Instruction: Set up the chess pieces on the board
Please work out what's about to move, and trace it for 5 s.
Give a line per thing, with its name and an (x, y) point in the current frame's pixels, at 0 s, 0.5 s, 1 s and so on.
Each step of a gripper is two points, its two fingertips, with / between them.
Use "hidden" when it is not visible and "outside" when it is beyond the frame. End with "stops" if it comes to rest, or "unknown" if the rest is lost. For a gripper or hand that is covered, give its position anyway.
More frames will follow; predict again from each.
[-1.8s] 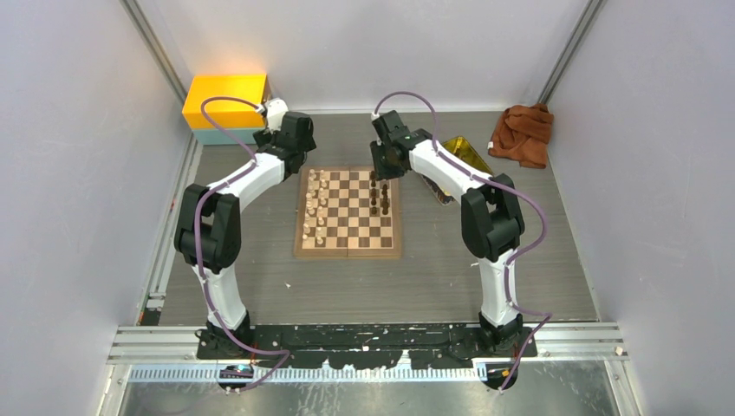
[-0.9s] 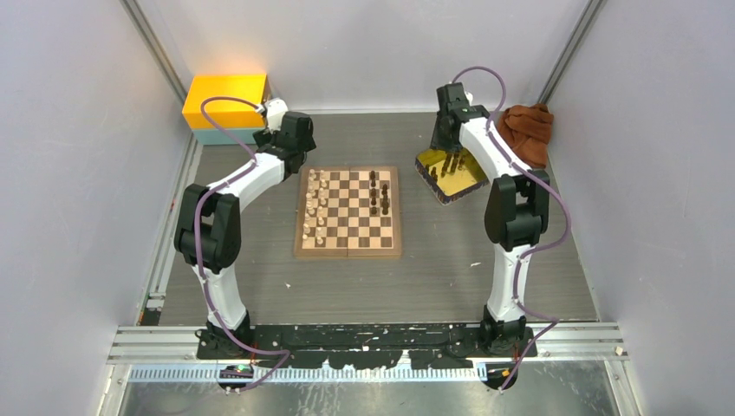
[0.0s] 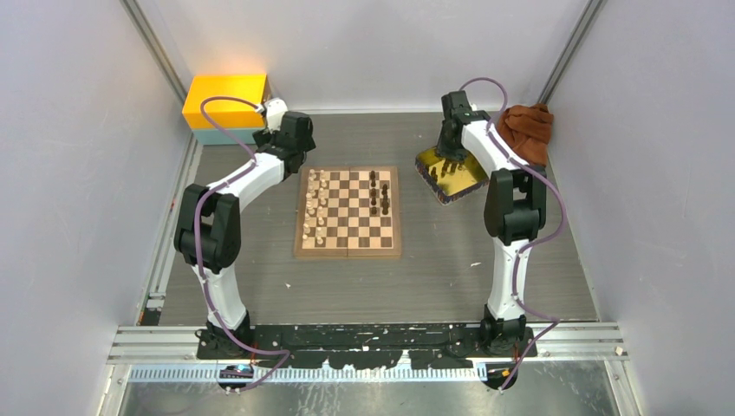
robot's right gripper: (443, 159)/(452, 161) (444, 164)/(453, 166) (442, 163)/(451, 165) (444, 161)/(451, 162) (444, 162)/(450, 163) (445, 163)/(448, 164) (445, 160)/(448, 161) (445, 154)/(448, 154) (433, 148)/(436, 148) (416, 182)/(420, 181) (404, 209)/(408, 208)

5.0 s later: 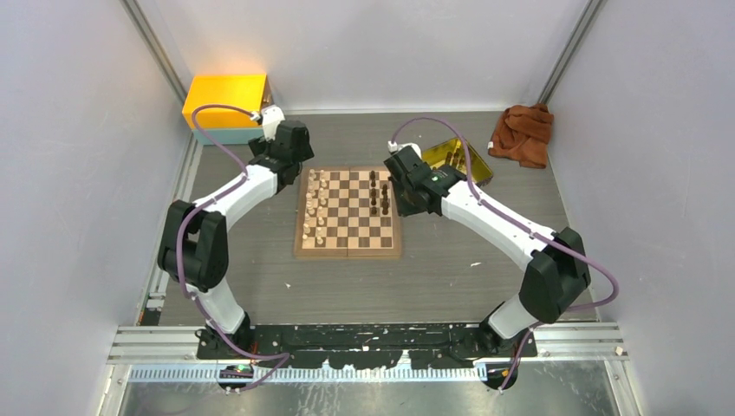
robot's right gripper: (403, 209)/(407, 208) (392, 217)/(395, 216) (387, 219)/(390, 218) (385, 221)/(389, 220) (383, 218)/(386, 217) (382, 218)/(387, 217) (381, 219)/(388, 216) (380, 212)/(387, 210) (403, 167)/(413, 167) (436, 155)/(446, 156) (448, 144)/(459, 146)

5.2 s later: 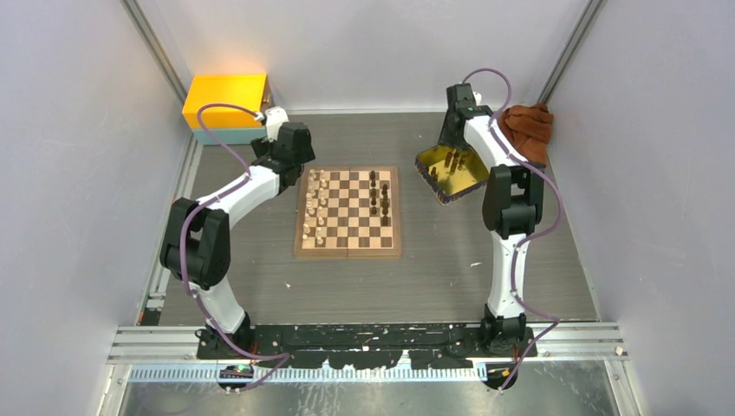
dark chess piece: (449, 159) (449, 159) (449, 159) (449, 159) (449, 159) (449, 158) (449, 156) hidden hidden (388, 169) (387, 172)
robot's right gripper: (446, 147)/(456, 149) (445, 147)/(456, 149) (445, 149)/(456, 152) (445, 154)/(456, 157) (446, 157)/(453, 159) (447, 157)/(452, 158) (447, 154)/(452, 155) (427, 139)/(432, 139) (395, 154)/(400, 153) (390, 166)/(395, 166) (384, 173)/(389, 173)

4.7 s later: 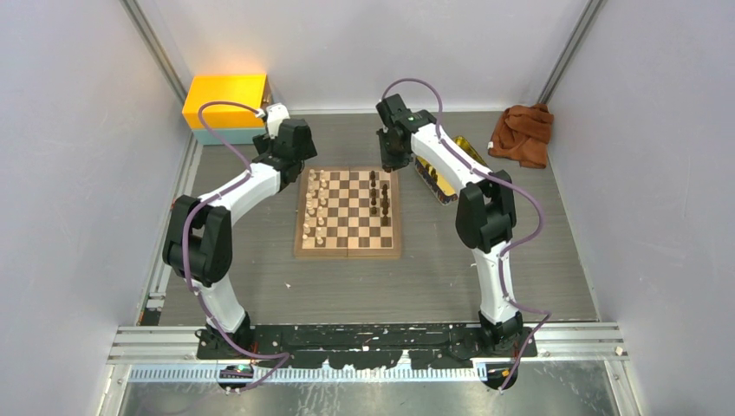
robot's right gripper: (387, 169)/(392, 169) (384, 176)/(389, 176) (383, 181)/(388, 180) (382, 185)/(387, 184) (382, 184)/(387, 183) (382, 184)/(387, 183) (381, 183)/(387, 183) (381, 184)/(388, 183) (379, 179)/(387, 177) (385, 167)/(393, 166) (444, 139)/(453, 141)

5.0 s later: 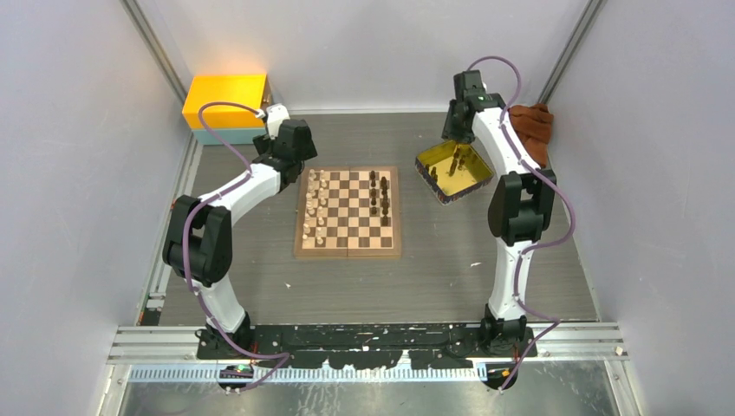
robot's right gripper: (446, 140)/(455, 142) (452, 151)/(461, 154) (453, 159)/(461, 162) (452, 162)/(460, 165) (452, 164)/(459, 166) (454, 165)/(457, 165) (455, 161)/(457, 162) (454, 151)/(457, 152) (424, 165)/(427, 165) (403, 206)/(406, 205) (391, 225)/(394, 224)

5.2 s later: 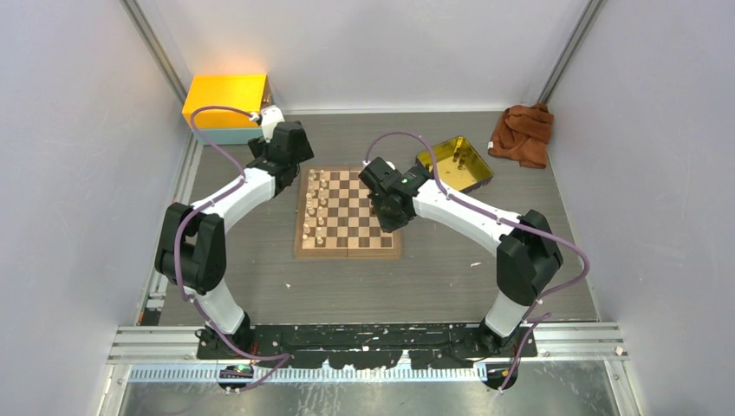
robot's right gripper: (389, 229)/(392, 228) (387, 233)/(390, 232) (383, 232)/(386, 231) (384, 231)/(387, 230) (384, 231)/(387, 230) (385, 230)/(388, 230) (383, 232)/(390, 230) (384, 233)/(391, 230) (381, 228)/(389, 225) (390, 180)/(407, 177) (418, 149)/(451, 154)

